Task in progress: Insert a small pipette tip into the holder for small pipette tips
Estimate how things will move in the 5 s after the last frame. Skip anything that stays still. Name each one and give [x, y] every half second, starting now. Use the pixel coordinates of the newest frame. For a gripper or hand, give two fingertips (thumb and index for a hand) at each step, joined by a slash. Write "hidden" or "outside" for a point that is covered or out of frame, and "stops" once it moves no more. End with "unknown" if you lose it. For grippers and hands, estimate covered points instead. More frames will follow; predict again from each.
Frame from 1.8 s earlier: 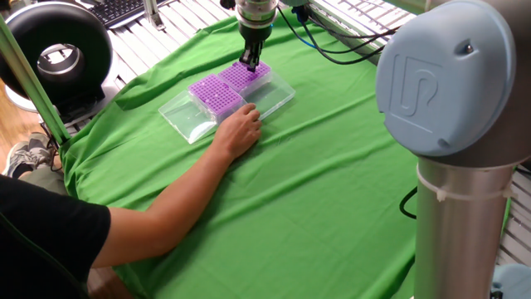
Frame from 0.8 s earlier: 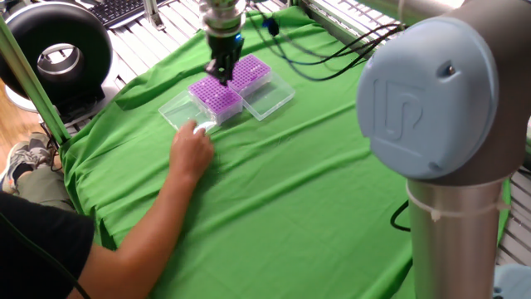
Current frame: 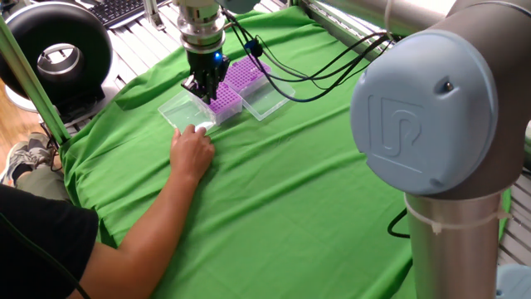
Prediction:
small clear pipette tip: [208, 104] [208, 104] [208, 104] [208, 104] [208, 104] [208, 104] [209, 103] [210, 100] [218, 85] [227, 72] [235, 65]
human hand: [177, 129]/[192, 125] [177, 129]/[192, 125] [177, 129]/[192, 125] [177, 129]/[191, 125] [177, 129]/[191, 125] [177, 129]/[190, 125] [177, 128]/[188, 125] [177, 128]/[188, 125] [215, 120]/[228, 112] [240, 112]/[255, 105] [236, 111]/[249, 104]
gripper: [206, 103]/[213, 98] [204, 105]/[210, 100] [203, 104]/[210, 100] [204, 104]/[209, 100] [205, 104]/[209, 100] [206, 102]/[207, 101] [207, 100]/[207, 100] [209, 96]/[209, 96] [215, 84]/[215, 84] [225, 67]/[225, 67] [235, 60]/[235, 60]

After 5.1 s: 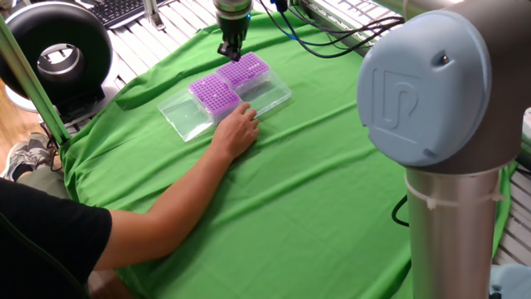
small clear pipette tip: [236, 64] [240, 65] [244, 68] [245, 69] stops
human hand: [235, 111]/[248, 104] [235, 111]/[248, 104] [234, 110]/[246, 102] [234, 110]/[246, 102] [234, 111]/[247, 103] [234, 111]/[247, 104] [234, 111]/[247, 104] [223, 115]/[238, 106] [184, 127]/[196, 120] [175, 129]/[187, 124] [174, 129]/[188, 125]
gripper: [235, 60]/[235, 60] [239, 61]/[239, 60] [242, 64]/[242, 64] [243, 66]/[243, 66] [243, 67]/[244, 66] [243, 68]/[244, 67] [244, 71]/[248, 65] [239, 74]/[243, 68] [222, 85]/[228, 80] [213, 95]/[219, 90] [211, 98]/[216, 93]

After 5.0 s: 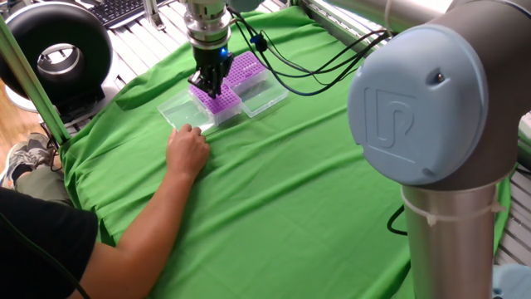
clear pipette tip box with purple rack: [202, 106] [202, 106] [202, 106] [203, 106] [205, 107] [208, 111] [210, 115] stops
small clear pipette tip: [217, 99] [217, 99] [217, 100] [218, 99] [219, 95] [224, 83] [229, 70] [234, 64] [238, 66] [241, 68] [242, 69]
human hand: [174, 129]/[188, 125] [174, 129]/[188, 125] [174, 129]/[188, 125] [174, 129]/[189, 125] [180, 127]/[194, 124] [203, 119]/[218, 117] [227, 111]/[243, 111] [241, 113]/[254, 115] stops
gripper: [211, 98]/[216, 93] [212, 99]/[217, 95] [213, 99]/[217, 96] [216, 97]/[216, 97] [217, 93]/[217, 92] [219, 83]/[220, 83] [227, 68]/[227, 67] [232, 60]/[232, 60] [236, 61]/[236, 60] [240, 64]/[240, 63] [241, 65]/[241, 65]

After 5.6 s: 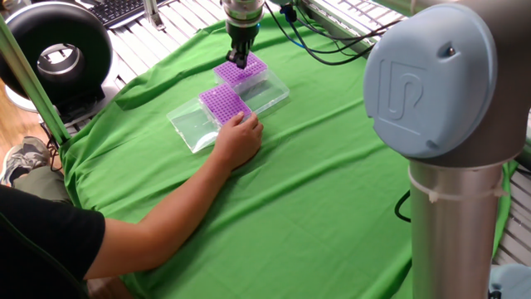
gripper: [241, 67]/[241, 67] [240, 71]/[243, 65] [239, 71]/[243, 65] [222, 81]/[227, 76] [211, 93]/[217, 88] [209, 96]/[214, 91] [210, 95]/[215, 90] [210, 95]/[215, 90] [211, 94]/[215, 92] [215, 93]/[215, 93] [218, 87]/[219, 87]

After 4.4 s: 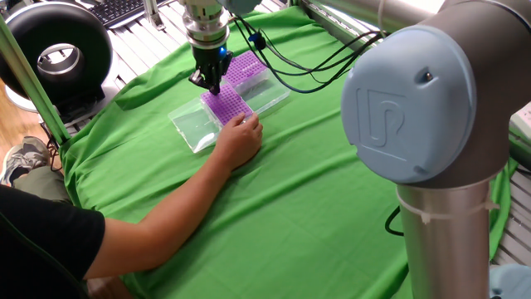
small clear pipette tip: [216, 96] [217, 92] [225, 78] [231, 69] [239, 66] [240, 67] [241, 68] [242, 70] stops
gripper: [215, 93]/[215, 93] [218, 88]/[218, 87] [224, 74]/[224, 74] [232, 64]/[232, 64] [238, 62]/[238, 62] [240, 63]/[240, 63] [240, 65]/[240, 65] stops

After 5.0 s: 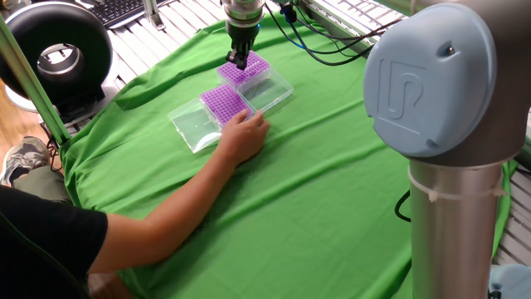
human hand: [246, 110]/[261, 111] [245, 110]/[259, 107] [245, 110]/[257, 103] [245, 110]/[256, 101] [245, 110]/[256, 101] [245, 110]/[256, 100] [246, 110]/[257, 100] [246, 110]/[258, 100] [232, 114]/[244, 104] [152, 138]/[166, 130] [70, 172]/[85, 162]
gripper: [240, 69]/[240, 68] [242, 68]/[242, 68] [243, 68]/[244, 68] [244, 68]/[244, 68] [243, 70]/[243, 69] [241, 71]/[244, 66] [242, 68]/[245, 63] [243, 67]/[246, 61] [248, 65]/[248, 65] [256, 66]/[256, 66] [266, 67]/[266, 67]

